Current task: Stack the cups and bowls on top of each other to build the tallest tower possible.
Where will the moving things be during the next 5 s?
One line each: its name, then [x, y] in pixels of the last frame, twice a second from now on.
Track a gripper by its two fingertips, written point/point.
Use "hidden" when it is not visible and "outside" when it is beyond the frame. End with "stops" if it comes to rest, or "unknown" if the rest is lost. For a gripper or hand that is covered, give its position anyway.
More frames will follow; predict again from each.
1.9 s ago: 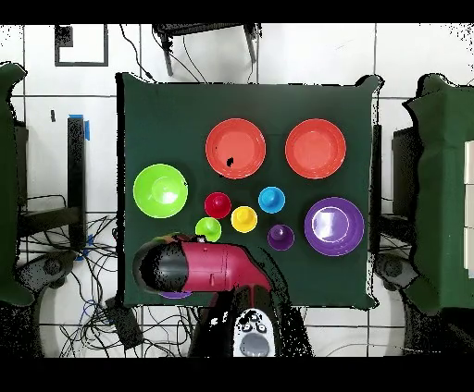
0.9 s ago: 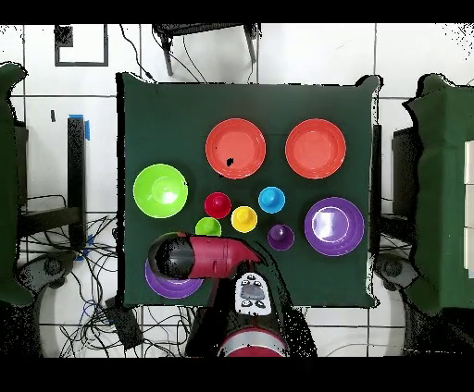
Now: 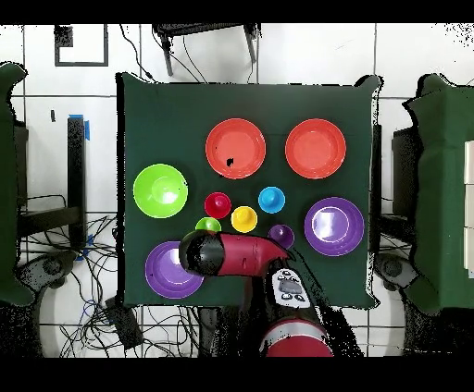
small green cup: [208, 229] [208, 229] [213, 232] [217, 235] [217, 235] [202, 231] [189, 222] [182, 224] [180, 222] [181, 210] [179, 189]
gripper: [207, 242]/[221, 241] [215, 238]/[229, 236] [226, 235]/[240, 233] [233, 241]/[246, 239] [225, 243]/[239, 241] [201, 224]/[214, 222] [196, 217]/[204, 216] [194, 224]/[194, 224] [196, 224]/[196, 224] [196, 211]/[196, 211] [195, 191]/[195, 191]

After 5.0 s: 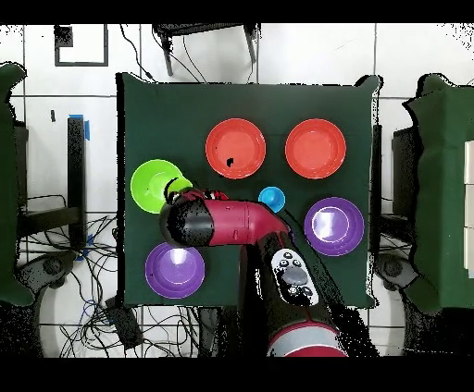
small green cup: [179, 192] [181, 163] [184, 149] [190, 145] [191, 141] [192, 133] [190, 130] [184, 126] [169, 121] [153, 117] [150, 106]
red bowl: [236, 149] [236, 149] [236, 149] [235, 148] [232, 144] [230, 141] [230, 141] [226, 139] [220, 134] [217, 132] [216, 133]
gripper: [195, 192]/[195, 192] [198, 164]/[198, 164] [200, 151]/[200, 151] [205, 147]/[205, 147] [202, 144]/[202, 144] [203, 134]/[203, 134] [203, 132]/[203, 132] [197, 126]/[197, 126] [185, 122]/[185, 122] [163, 116]/[163, 116] [162, 107]/[162, 107]

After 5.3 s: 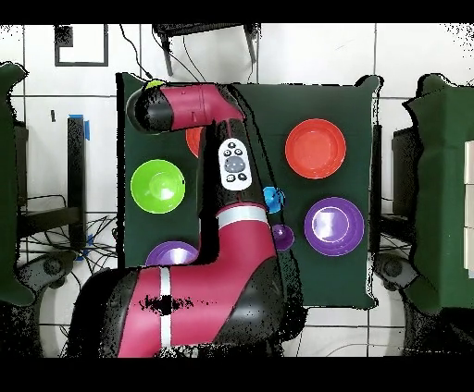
small green cup: [156, 94] [173, 89] [194, 92] [203, 95] [202, 96] [201, 97] hidden hidden [217, 82] [221, 87] [226, 90]
red bowl: [215, 133] [216, 134] [218, 138] [219, 140] [219, 140] [220, 142] stops
gripper: [170, 94]/[170, 94] [190, 88]/[190, 88] [211, 93]/[211, 93] [215, 94]/[215, 94] [215, 94]/[215, 94] [214, 99]/[214, 99] [214, 98]/[214, 98] [218, 82]/[218, 82] [230, 80]/[230, 80] [232, 85]/[232, 85] [234, 87]/[234, 87]

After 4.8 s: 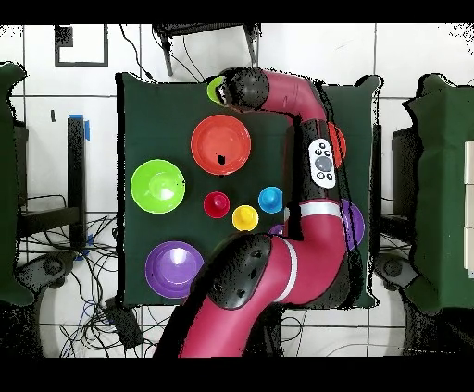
small green cup: [221, 90] [234, 89] [245, 89] [256, 93] [260, 97] [258, 100] [254, 105] [252, 107] stops
gripper: [233, 87]/[233, 87] [247, 86]/[247, 86] [256, 85]/[256, 85] [266, 94]/[266, 94] [268, 96]/[268, 96] [266, 99]/[266, 99] [261, 103]/[261, 103] [260, 105]/[260, 105] [260, 105]/[260, 105] [259, 105]/[259, 105] [251, 111]/[263, 105]

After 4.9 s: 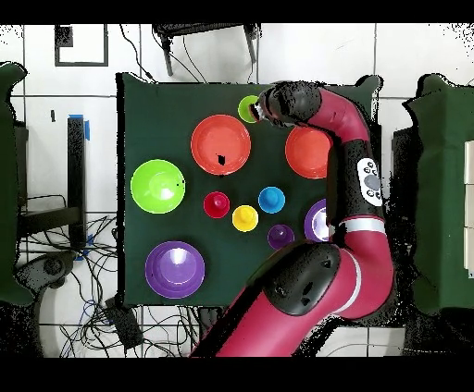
gripper: [258, 106]/[260, 106] [249, 112]/[261, 105] [248, 112]/[260, 105] [247, 111]/[258, 103] [239, 106]/[250, 98] [236, 99]/[248, 90] [242, 88]/[254, 79] [253, 84]/[265, 74] [248, 94]/[260, 84] [253, 103]/[265, 92] [267, 117]/[279, 106]

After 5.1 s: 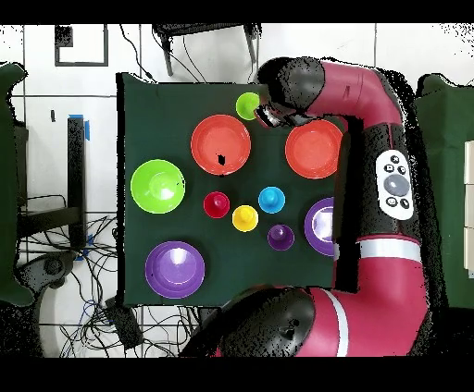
red bowl: [221, 144] [221, 144] [221, 144] [221, 144] [221, 144] [221, 144] [223, 144] [228, 143] [238, 149] [236, 148] [227, 146]
gripper: [270, 118]/[282, 108] [272, 122]/[284, 113] [267, 130]/[279, 121] [261, 142]/[273, 134] [257, 144]/[269, 136] [250, 142]/[262, 136] [249, 153]/[262, 149] [250, 160]/[263, 156] [248, 165]/[260, 162] [246, 163]/[259, 161] [237, 161]/[250, 159]

